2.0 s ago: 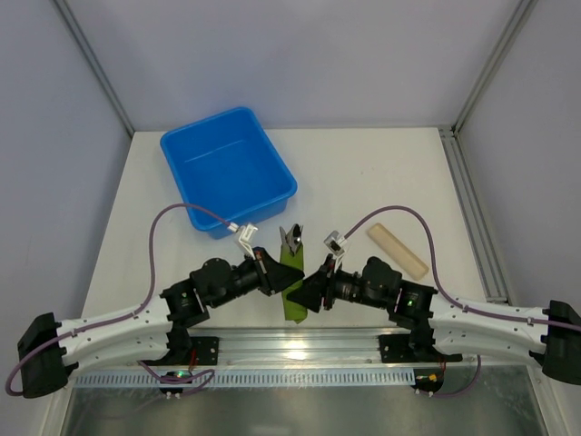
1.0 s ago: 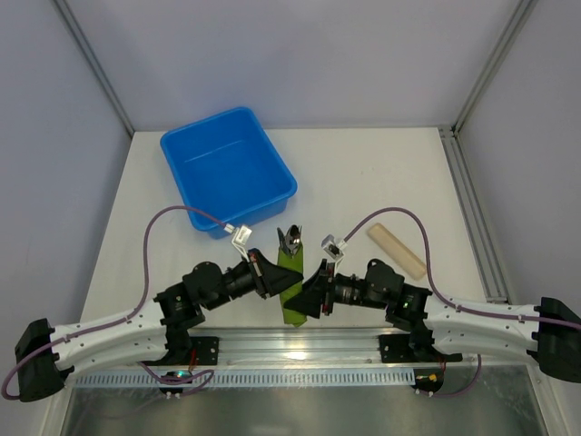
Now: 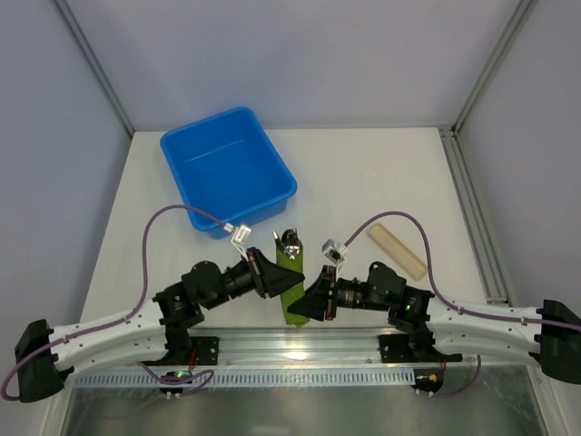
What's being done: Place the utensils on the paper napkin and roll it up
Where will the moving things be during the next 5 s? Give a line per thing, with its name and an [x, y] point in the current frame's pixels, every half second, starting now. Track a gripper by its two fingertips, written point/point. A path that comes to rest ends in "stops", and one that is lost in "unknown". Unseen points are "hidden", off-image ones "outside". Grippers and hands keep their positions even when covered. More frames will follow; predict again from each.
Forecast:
green napkin roll with utensils: [292, 278] [292, 282] [291, 284] [291, 284] [291, 283] [291, 279] [286, 269] [273, 238] [255, 186] [246, 158] [253, 166]
robot's left gripper: [299, 272]/[303, 274] [296, 277]/[302, 285] [306, 290]/[309, 296] [306, 293]/[307, 296] [306, 291]/[307, 293] [305, 287]/[306, 288] [300, 280]/[301, 280] [285, 258]/[286, 258] [263, 188]/[264, 187] [250, 156]/[251, 156] [263, 170]/[264, 169]
robot's right gripper: [288, 307]/[289, 305] [290, 313]/[290, 311] [290, 314]/[290, 312] [290, 313]/[290, 311] [290, 312]/[290, 310] [290, 315]/[292, 304] [298, 312]/[303, 295] [315, 278]/[332, 271] [323, 256]/[344, 255] [328, 240]/[349, 241] [341, 225]/[363, 228]

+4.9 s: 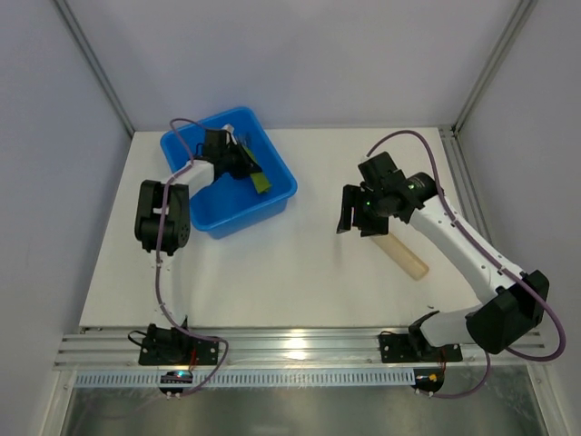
robot's left gripper: [260, 172]/[261, 171] [267, 171]/[267, 170] [266, 176]/[267, 175] [265, 176]/[267, 174] [263, 174]/[268, 169] [260, 174]/[270, 164] [254, 178]/[270, 163] [245, 188]/[263, 173] [253, 168]/[253, 168] [257, 170]/[257, 170] [257, 166]/[260, 163]
robot's right gripper: [338, 231]/[360, 234] [345, 217]/[367, 222] [347, 217]/[368, 221] stops

